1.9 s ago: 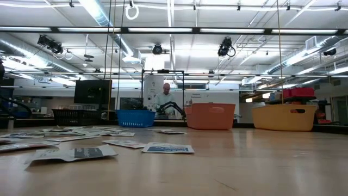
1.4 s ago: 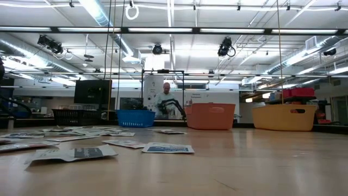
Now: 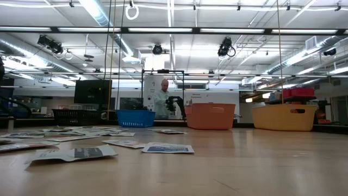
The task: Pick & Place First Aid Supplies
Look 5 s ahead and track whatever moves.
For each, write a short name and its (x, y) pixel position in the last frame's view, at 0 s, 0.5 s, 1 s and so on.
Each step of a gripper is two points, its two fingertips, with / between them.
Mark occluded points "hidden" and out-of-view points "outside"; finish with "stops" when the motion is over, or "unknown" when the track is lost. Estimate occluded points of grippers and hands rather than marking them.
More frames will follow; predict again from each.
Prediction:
small white packet: hidden hidden hidden hidden (194, 33) (231, 54) (262, 74) (269, 87) (276, 99) (277, 104) hidden
robot's right gripper: outside outside outside (182, 18)/(183, 21) (190, 34)/(190, 34) (234, 68)/(235, 68) (265, 75)/(265, 74) (282, 99)/(282, 99) (271, 103)/(278, 100) (272, 102)/(283, 97) (275, 98)/(285, 93)

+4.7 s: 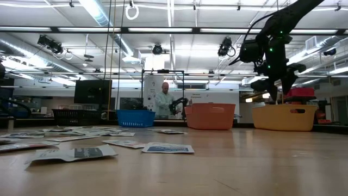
robot's left gripper: outside outside outside outside outside outside outside (120, 1)/outside stops
robot's right gripper: (274, 101)/(284, 96) (273, 100)/(282, 96) (246, 80)/(253, 81) (227, 31)/(228, 39) (236, 17)/(233, 29) (237, 22)/(232, 35) (234, 20)/(229, 33) (221, 53)/(212, 66) (200, 65)/(190, 75) (197, 73)/(179, 85) (191, 120)/(169, 119)

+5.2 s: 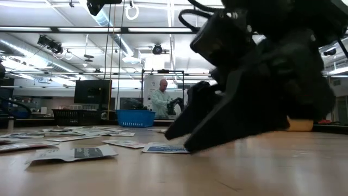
blue and white packet: (168, 148) (168, 148) (168, 148) (169, 144) (172, 144) (173, 140) (170, 120) (173, 65) (175, 10) hidden hidden
robot's left gripper: (121, 2)/outside (121, 2)/outside (121, 2)/outside (121, 2)/outside (121, 2)/outside (121, 2)/outside outside outside outside outside (170, 5)/outside
robot's right gripper: (190, 141)/(169, 133) (184, 152)/(174, 146) (184, 154)/(177, 150) (184, 156)/(180, 153) (179, 142)/(177, 140) (178, 139)/(177, 139) (173, 107)/(173, 108) (170, 21)/(170, 22) (176, 10)/(176, 10) outside outside

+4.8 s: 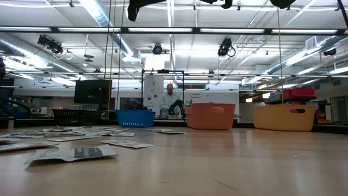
blue and white packet: hidden (178, 0) (179, 0) (179, 0) (179, 1) (159, 20) (138, 40) (119, 58) (103, 66) (95, 60) (90, 68)
robot's left gripper: outside (172, 3)/outside outside outside outside (161, 11)/(161, 11) (134, 37)/(134, 37) (118, 54)/(118, 54) (102, 63)/(102, 63) (93, 52)/(93, 52) (94, 59)/(94, 59)
robot's right gripper: outside outside outside outside outside outside/(204, 6) (173, 18)/(186, 31) (189, 49)/(193, 58) (220, 38)/(220, 39) (222, 36)/(222, 36) (220, 33)/(220, 33)

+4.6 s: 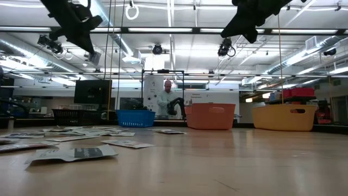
blue and white packet: (94, 57) (89, 72) (83, 88) (80, 97) hidden hidden hidden hidden hidden hidden hidden
robot's left gripper: (93, 52)/(93, 52) (91, 68)/(91, 68) (82, 88)/(82, 88) (80, 92)/(81, 92) (78, 89)/(86, 90) (109, 68)/(113, 65) (128, 39)/(130, 33) (128, 38)/(130, 32) (128, 39)/(130, 33) stops
robot's right gripper: (222, 36)/(222, 36) (219, 31)/(219, 31) (217, 30)/(217, 30) (217, 31)/(217, 31) (217, 31)/(217, 31) (216, 34)/(216, 34) (201, 49)/(202, 53) (186, 77)/(185, 83) (175, 100)/(174, 105) (170, 106)/(169, 110) (161, 98)/(172, 105)

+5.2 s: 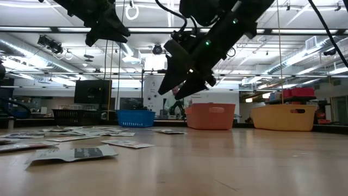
robot's left gripper: (127, 41)/(130, 36) (127, 42)/(130, 37) (121, 37)/(122, 31) (105, 25)/(106, 18) (105, 25)/(106, 19) (105, 26)/(106, 19) (105, 25)/(106, 18) stops
robot's right gripper: (160, 92)/(175, 98) (156, 98)/(176, 104) (157, 111)/(179, 115) (149, 112)/(172, 118) (150, 126)/(174, 130) (153, 128)/(174, 131) (158, 129)/(170, 131) (164, 131)/(165, 131) (164, 124)/(164, 124) (154, 119)/(163, 121) (147, 119)/(172, 125)

